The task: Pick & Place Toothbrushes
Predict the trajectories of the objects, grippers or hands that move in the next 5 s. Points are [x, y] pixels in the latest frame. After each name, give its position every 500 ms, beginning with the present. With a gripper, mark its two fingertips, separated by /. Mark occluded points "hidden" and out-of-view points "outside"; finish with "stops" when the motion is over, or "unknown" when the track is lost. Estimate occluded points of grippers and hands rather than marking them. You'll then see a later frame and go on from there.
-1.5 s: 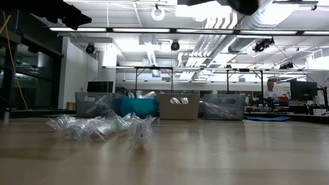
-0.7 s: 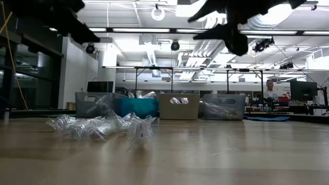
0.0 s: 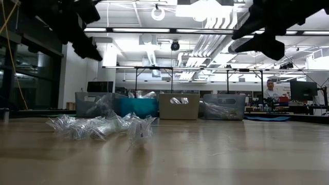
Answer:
plastic-wrapped toothbrush: [71, 123] [71, 123] [71, 123] [71, 123] [61, 123] [51, 124] [45, 121] [62, 108] [136, 77] [162, 58] [188, 39]
robot's left gripper: [102, 58]/[94, 48] [99, 86]/[103, 77] [97, 103]/[107, 100] [96, 115]/[107, 115] [90, 121]/[100, 123] [85, 122]/[91, 123] [87, 122]/[88, 123] [113, 106]/[113, 106] [173, 41]/[173, 41] [193, 17]/[193, 17] [198, 6]/[198, 6]
robot's right gripper: [231, 39]/[235, 50] [245, 35]/[246, 46] [253, 41]/[252, 51] [255, 40]/[254, 51] [255, 41]/[254, 51] [256, 43]/[255, 53] [256, 44]/[256, 54] [254, 45]/[255, 55] [248, 43]/[250, 54] [240, 41]/[243, 52] [223, 23]/[225, 33]

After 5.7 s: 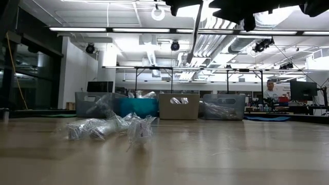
plastic-wrapped toothbrush: [195, 33] [195, 33] [195, 32] [196, 32] [203, 34] [202, 43] [188, 56] [180, 80] [179, 94] [179, 101] [179, 101]
robot's left gripper: [200, 1]/[200, 1] [200, 0]/[200, 0] outside outside outside [158, 10]/[157, 9] [147, 22]/[145, 22] [133, 32]/[131, 31] [126, 46]/[124, 46] [126, 44]/[124, 43] [128, 38]/[125, 36]
robot's right gripper: [208, 6]/[211, 13] [195, 11]/[200, 17] [193, 12]/[197, 17] [194, 13]/[195, 14] [201, 17]/[202, 18] [200, 31]/[201, 31] [184, 48]/[184, 48] [177, 70]/[178, 71] [178, 81]/[181, 83] [177, 75]/[184, 80] [195, 43]/[201, 48]

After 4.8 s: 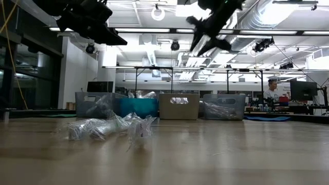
plastic-wrapped toothbrush: [141, 130] [141, 130] [141, 130] [141, 130] [141, 130] [141, 130] [141, 130] [141, 130] [140, 129] [149, 114] [162, 87]
robot's left gripper: [127, 43]/[124, 42] [127, 32]/[125, 30] [123, 25]/[121, 23] [113, 11]/[110, 9] [104, 7]/[100, 5] [101, 8]/[97, 5] stops
robot's right gripper: [190, 53]/[196, 57] [191, 35]/[198, 41] [199, 34]/[207, 42] [182, 28]/[193, 39] [159, 48]/[172, 59] [149, 83]/[164, 92] [141, 110]/[157, 118] [141, 110]/[153, 116] [141, 120]/[153, 126] [147, 124]/[149, 125] [162, 84]/[162, 84]

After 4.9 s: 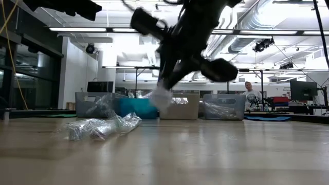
plastic-wrapped toothbrush: [161, 96] [166, 60] [167, 62] [172, 77] [176, 89] [178, 93] [179, 97] stops
robot's left gripper: [101, 9]/[96, 6] [101, 9]/[97, 7] [103, 13]/[99, 11] [103, 13]/[99, 11] [104, 15]/[100, 13] [104, 15]/[100, 13] [102, 16]/[99, 14] [98, 22]/[93, 19] [98, 22]/[94, 20] [99, 34]/[95, 30] [103, 47]/[95, 48]
robot's right gripper: [158, 96]/[158, 96] [164, 55]/[164, 55] [165, 53]/[165, 54] [169, 66]/[169, 66] [176, 85]/[176, 85] [177, 88]/[177, 88] [174, 85]/[179, 88] [171, 71]/[180, 77] [179, 69]/[191, 75] [212, 77]/[224, 81] [230, 69]/[241, 75]

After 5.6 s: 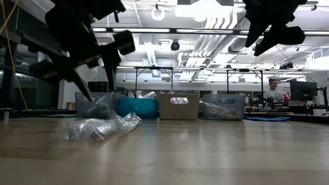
plastic-wrapped toothbrush: [85, 128] [85, 128] [88, 128] [95, 114] [101, 90] [107, 72] [107, 83] [106, 93] [104, 98] [102, 102] [101, 104]
robot's left gripper: [111, 88]/[91, 97] [111, 113]/[89, 122] [95, 123]/[90, 125] [88, 106]/[87, 106] [102, 68]/[102, 68] [105, 69]/[105, 69] [112, 83]/[112, 83] [108, 91]/[108, 91] [102, 95]/[102, 95] [98, 99]/[101, 98] [98, 98]/[106, 94]
robot's right gripper: [247, 48]/[255, 55] [252, 49]/[260, 56] [253, 50]/[261, 57] [252, 49]/[260, 56] [246, 47]/[254, 53] [243, 47]/[252, 52] [242, 51]/[252, 55] [242, 52]/[252, 56] [244, 53]/[254, 57] stops

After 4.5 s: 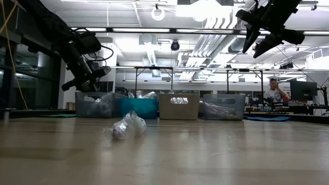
robot's left gripper: [98, 99]/[101, 98] [98, 98]/[106, 94] [102, 91]/[110, 87] [104, 72]/[110, 69] [112, 54]/[115, 50] [124, 39]/[121, 35] [118, 33]/[108, 28] [114, 39]/[97, 39] [115, 73]/[93, 81] [126, 99]/[102, 105] [131, 109]/[108, 115]
robot's right gripper: [244, 53]/[254, 57] [244, 54]/[254, 58] [246, 54]/[255, 59] [253, 42]/[261, 49] [254, 32]/[261, 41] [224, 16]/[232, 29] [165, 5]/[171, 22] outside/[169, 6] outside outside outside

